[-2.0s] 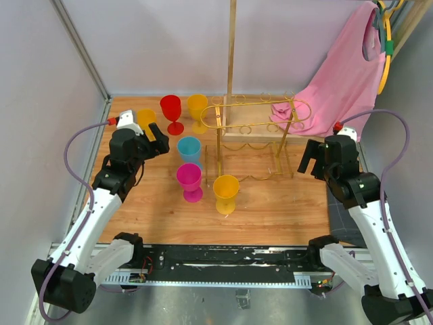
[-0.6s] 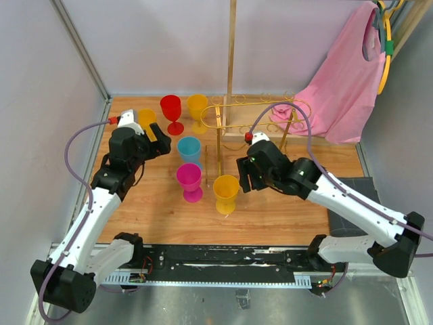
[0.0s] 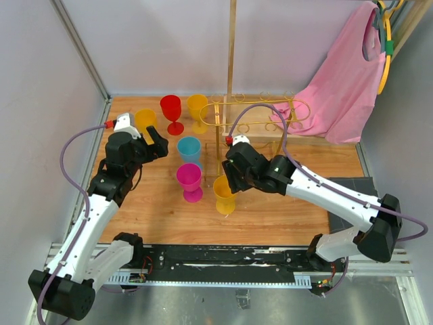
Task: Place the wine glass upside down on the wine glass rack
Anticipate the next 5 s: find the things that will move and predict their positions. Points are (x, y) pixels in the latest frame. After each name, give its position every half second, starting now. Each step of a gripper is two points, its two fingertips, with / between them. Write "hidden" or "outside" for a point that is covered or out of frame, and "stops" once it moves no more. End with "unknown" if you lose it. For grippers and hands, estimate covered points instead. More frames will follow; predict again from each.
yellow wine glass: (226, 193) (226, 194) (229, 200) (235, 197) (243, 156) (234, 81) (240, 50) (232, 57) (227, 65) (210, 77) (202, 82)
robot's left gripper: (143, 146)/(166, 140) (143, 147)/(165, 141) (141, 150)/(164, 143) (140, 147)/(162, 140) (140, 120)/(161, 113) (147, 114)/(165, 107) (155, 108)/(171, 103) (170, 92)/(175, 91) (173, 84)/(158, 84) (167, 86)/(146, 87) (159, 83)/(149, 84)
robot's right gripper: (230, 184)/(243, 179) (233, 193)/(243, 188) (239, 194)/(240, 194) (250, 189)/(251, 189) (263, 145)/(263, 144) (259, 66)/(260, 66) (260, 49)/(260, 49) (251, 53)/(251, 52) (242, 58)/(242, 58) (218, 74)/(218, 74) (210, 78)/(209, 78)

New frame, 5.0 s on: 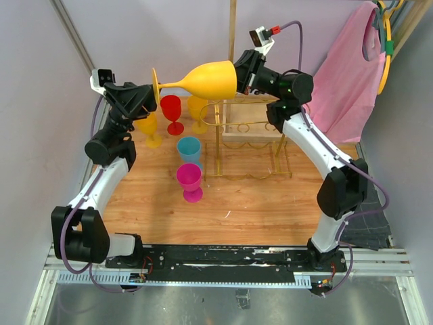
yellow wine glass: (202, 82) (200, 83) (186, 75) (180, 65) (176, 64) (172, 60) (192, 68) (208, 81) (215, 94) (216, 103) (215, 108)
robot's left gripper: (159, 83)/(149, 84) (153, 85)/(153, 85) (144, 79)/(144, 79) (134, 71)/(134, 71) (143, 63)/(143, 63) (154, 50)/(154, 50) (179, 54)/(179, 54) (199, 65)/(199, 65) (208, 78)/(208, 78) (211, 85)/(211, 85) (210, 91)/(210, 91)
robot's right gripper: (210, 78)/(209, 78) (207, 77)/(207, 77) (210, 79)/(206, 78) (223, 85)/(222, 81) (248, 107)/(251, 100) (266, 124)/(273, 115) (273, 131)/(281, 123) (275, 135)/(283, 128) (274, 138)/(282, 130) stops

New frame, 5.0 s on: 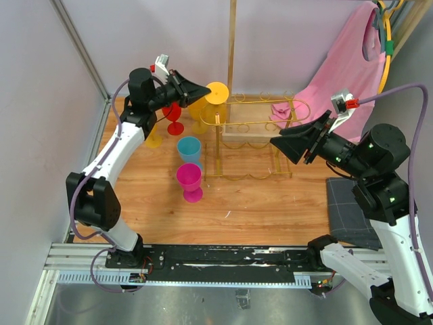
yellow wine glass: (148, 126) (148, 126) (148, 126) (148, 126) (148, 126) (148, 126) (148, 126) (148, 126) (148, 126) (138, 119) (132, 74)
robot's left gripper: (210, 90)/(210, 90) (210, 97)/(210, 97) (208, 100)/(210, 96) (202, 104)/(207, 98) (170, 97)/(175, 90) (137, 108)/(148, 101) (127, 115)/(138, 110) (133, 122)/(141, 119) (136, 121)/(136, 121) (125, 116)/(125, 116) (112, 78)/(112, 78)
robot's right gripper: (272, 137)/(280, 130) (271, 137)/(279, 130) (270, 137)/(278, 131) (270, 138)/(278, 131) (269, 139)/(277, 133) (268, 142)/(277, 135) (266, 143)/(274, 137) (267, 145)/(275, 138) (267, 144)/(275, 137) (266, 144)/(274, 137) (260, 141)/(268, 135)

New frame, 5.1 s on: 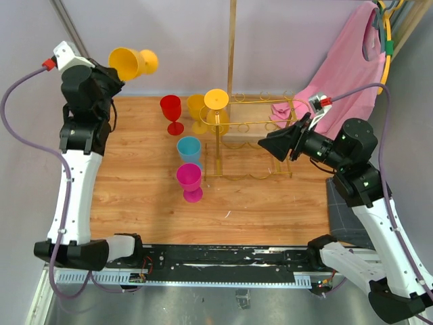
yellow wine glass: (131, 64) (180, 60) (183, 68) (175, 72) (178, 69) (178, 67) (178, 67) (186, 63) (230, 47) (263, 49) (280, 61)
robot's left gripper: (113, 69)/(113, 69) (154, 63)/(154, 63) (166, 66)/(166, 66) (162, 69)/(162, 69) (167, 64)/(167, 64) (168, 63)/(168, 63) (168, 63)/(168, 63) (171, 62)/(157, 61) (159, 68)/(147, 66) (161, 76)/(151, 74) (162, 81)/(153, 79)
robot's right gripper: (259, 141)/(267, 135) (256, 134)/(264, 128) (253, 108)/(257, 102) (255, 70)/(246, 66) (236, 76)/(222, 73) (230, 72)/(219, 70) (217, 75)/(216, 75) (219, 75)/(218, 74) (257, 68)/(256, 67) (272, 63)/(272, 63) (283, 66)/(283, 66)

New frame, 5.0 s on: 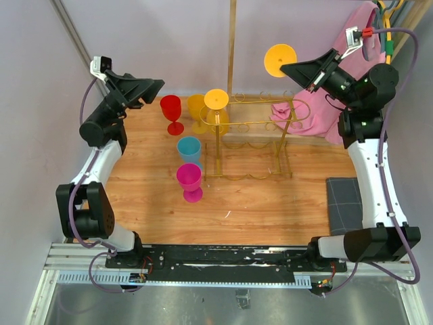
yellow wine glass: (280, 61) (279, 72) (289, 84) (290, 93) (288, 99) (289, 103) (290, 112) (285, 114) stops
robot's left gripper: (162, 80)/(152, 78) (162, 82)/(152, 81) (162, 83)/(152, 81) (162, 83)/(152, 82) (162, 84)/(152, 82) (162, 84)/(152, 82) (162, 84)/(152, 82) (164, 87)/(155, 85) (158, 64)/(161, 59) (154, 104)/(164, 99) (150, 105)/(161, 101)
robot's right gripper: (282, 66)/(283, 66) (282, 74)/(282, 74) (290, 83)/(290, 83) (290, 90)/(290, 90) (289, 95)/(289, 96) (289, 98)/(289, 99) (292, 100)/(293, 102) (293, 104)/(295, 109) (295, 114)/(299, 118) stops

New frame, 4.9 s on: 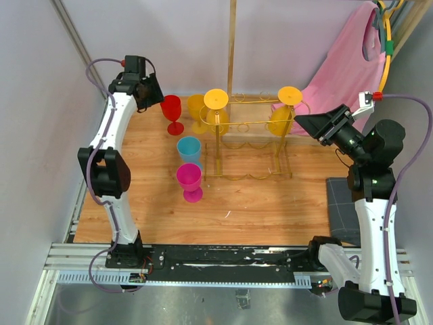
red wine glass: (173, 113) (173, 113) (172, 113) (172, 115) (166, 111) (151, 78) (171, 44) (226, 71) (212, 81) (202, 76) (201, 71)
robot's left gripper: (150, 105)/(162, 101) (155, 106)/(166, 102) (158, 108)/(166, 106) (161, 110)/(162, 110) (156, 110)/(156, 110) (135, 77)/(135, 77) (147, 46)/(147, 46) (203, 64)/(203, 64) (201, 73)/(201, 73) (195, 69)/(195, 69) (194, 66)/(194, 66)
robot's right gripper: (296, 117)/(301, 120) (296, 117)/(300, 120) (296, 118)/(300, 121) (296, 118)/(300, 121) (296, 118)/(300, 121) (295, 118)/(299, 121) (293, 117)/(297, 120) (293, 111)/(296, 114) (282, 91)/(281, 91) (269, 85)/(261, 81) (255, 82)/(246, 79)

